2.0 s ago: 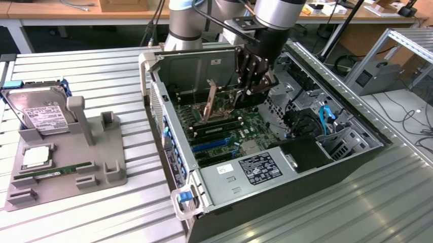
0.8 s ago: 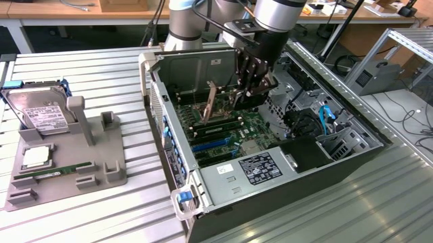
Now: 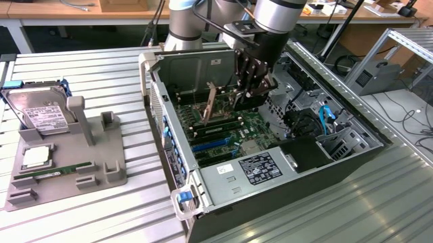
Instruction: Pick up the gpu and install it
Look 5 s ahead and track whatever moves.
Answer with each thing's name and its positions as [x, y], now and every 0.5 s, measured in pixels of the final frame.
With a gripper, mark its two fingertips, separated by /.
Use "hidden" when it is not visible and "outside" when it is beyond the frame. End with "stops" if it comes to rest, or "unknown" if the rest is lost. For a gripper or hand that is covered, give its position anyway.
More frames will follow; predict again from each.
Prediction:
graphics card with metal bracket: [232, 107] [232, 107] [232, 108] [230, 108] [229, 109] [227, 110] [226, 111] [225, 112] [224, 113] [225, 115] [226, 117]
gripper: [240, 96]/[244, 101] [240, 96]/[244, 101] [240, 97]/[244, 102] [240, 97]/[244, 102] [240, 98]/[243, 103] [237, 99]/[241, 104] [234, 100]/[238, 105] [233, 101]/[236, 107] [233, 103]/[236, 108] [234, 106]/[238, 111] [235, 108]/[238, 113]

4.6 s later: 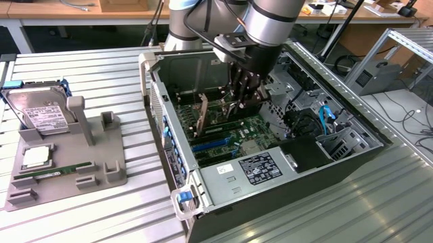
graphics card with metal bracket: [225, 115] [226, 118] [227, 119] [227, 121] [225, 123] [223, 124] [221, 125] [218, 126] [214, 126] [210, 127] [207, 129]
gripper: [234, 106]/[238, 111] [235, 108]/[239, 113] [236, 110]/[239, 115] [236, 111]/[240, 117] [237, 113]/[240, 118] [233, 115]/[237, 120] [229, 116]/[233, 122] [227, 116]/[230, 121] [227, 117]/[230, 122] [220, 119]/[223, 125] [217, 123]/[220, 128]

